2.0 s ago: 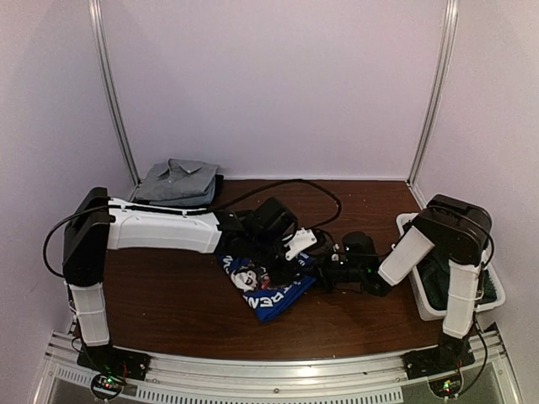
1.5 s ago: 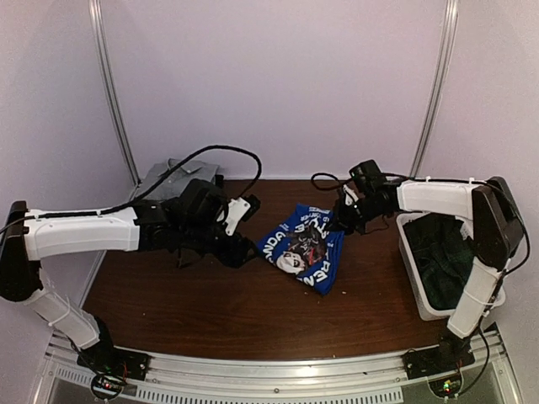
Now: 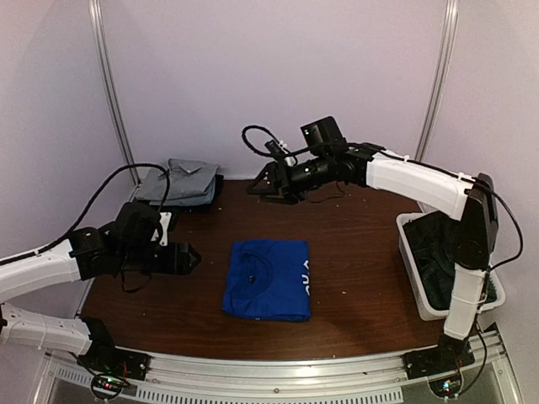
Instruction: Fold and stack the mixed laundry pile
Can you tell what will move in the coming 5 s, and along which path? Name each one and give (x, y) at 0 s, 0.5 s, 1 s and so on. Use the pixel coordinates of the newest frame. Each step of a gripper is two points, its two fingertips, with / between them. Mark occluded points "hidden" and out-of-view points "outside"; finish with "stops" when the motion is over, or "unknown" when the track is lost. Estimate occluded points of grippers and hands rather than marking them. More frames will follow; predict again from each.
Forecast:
blue printed t-shirt: (268, 279) (271, 282) (273, 315) (275, 317) (280, 293) (287, 275) (289, 273) (289, 273) (289, 272) (290, 270) (291, 268)
robot's left gripper: (179, 258)/(200, 259) (244, 294)/(254, 297) (224, 255)/(237, 256) (232, 292)/(241, 295) (237, 280)/(246, 280) (217, 245)/(233, 243) (180, 269)/(196, 259) (177, 265)/(193, 255) (175, 274)/(192, 264) (190, 276)/(208, 259) (217, 273)/(231, 252)
robot's right gripper: (246, 194)/(259, 201) (272, 259)/(281, 261) (283, 304)/(295, 307) (281, 281)/(290, 283) (300, 284)/(309, 287) (307, 240)/(317, 241) (255, 271)/(265, 267) (246, 308)/(257, 301) (251, 306)/(253, 304) (253, 284)/(254, 283) (250, 285)/(251, 285)

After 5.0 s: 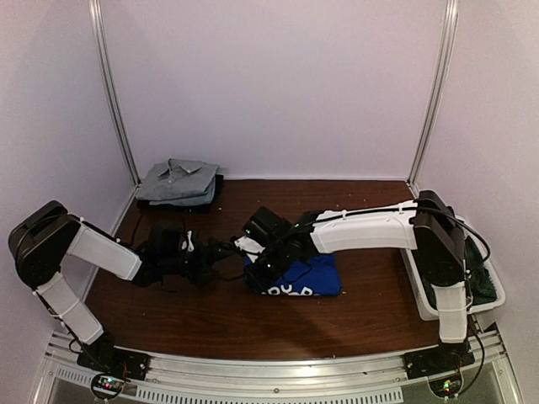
blue printed t-shirt: (291, 268) (290, 268) (288, 269) (262, 229) (230, 200) (222, 183) (214, 162) (199, 160) (187, 165) (180, 170) (180, 171)
robot's left gripper: (220, 273)/(234, 252) (250, 275)/(259, 257) (259, 264)/(259, 264) (242, 216)/(243, 216) (212, 183)/(213, 183) (210, 164)/(211, 165) (206, 145)/(207, 145) (185, 145)/(186, 145) (161, 157)/(162, 157) (145, 165)/(161, 164) (133, 173)/(149, 170)
robot's right gripper: (250, 285)/(250, 285) (244, 281)/(245, 281) (245, 280)/(252, 276) (297, 240)/(311, 236) (307, 243)/(324, 239) (307, 243)/(324, 239) (308, 244)/(324, 240) (308, 244)/(324, 240) (309, 246)/(326, 242) (313, 245)/(330, 241) (319, 235)/(337, 233)

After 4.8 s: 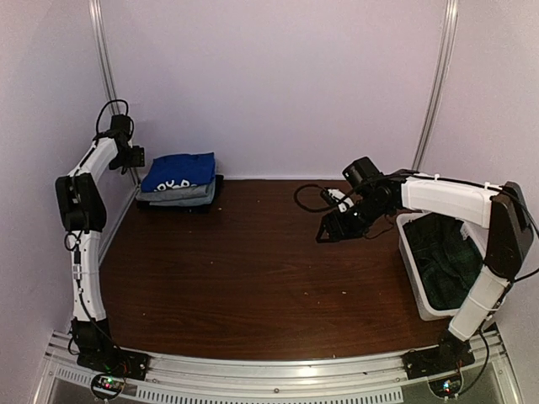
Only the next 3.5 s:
robot's left gripper: (122, 165)/(142, 163) (139, 182)/(153, 177) (141, 187)/(150, 184) (146, 190)/(148, 190) (139, 190)/(144, 187) (145, 191)/(145, 191) (136, 178)/(141, 176) (122, 166)/(146, 161)
robot's right gripper: (318, 240)/(335, 238) (319, 235)/(336, 233) (318, 237)/(335, 236) (318, 237)/(335, 236) (318, 237)/(335, 236) (318, 237)/(335, 236) (319, 238)/(336, 237) (329, 209)/(347, 210)

